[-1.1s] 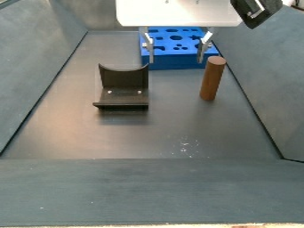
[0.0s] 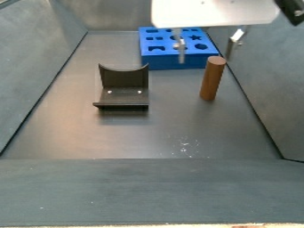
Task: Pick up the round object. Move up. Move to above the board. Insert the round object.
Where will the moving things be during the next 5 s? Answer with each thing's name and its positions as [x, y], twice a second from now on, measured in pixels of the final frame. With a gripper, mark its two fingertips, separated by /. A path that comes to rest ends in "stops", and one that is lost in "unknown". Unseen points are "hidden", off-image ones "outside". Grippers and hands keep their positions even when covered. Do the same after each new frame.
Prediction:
gripper: [188, 61]/[228, 59] [198, 62]/[234, 59] [195, 72]/[229, 70] [204, 72]/[219, 71] [201, 72]/[216, 71] stops

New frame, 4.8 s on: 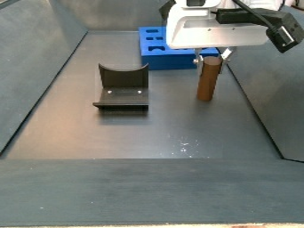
brown cylinder: [209, 79] [209, 75] [208, 71] [211, 52] [215, 30] [219, 14] [203, 7] [179, 6] [171, 7] [179, 13] [177, 23]
gripper: [201, 73]/[216, 72] [201, 73]/[216, 72] [200, 67]/[216, 66] [202, 45]/[218, 45] [207, 20]/[223, 19] outside outside outside outside [172, 5]/[185, 5] [171, 15]/[183, 15]

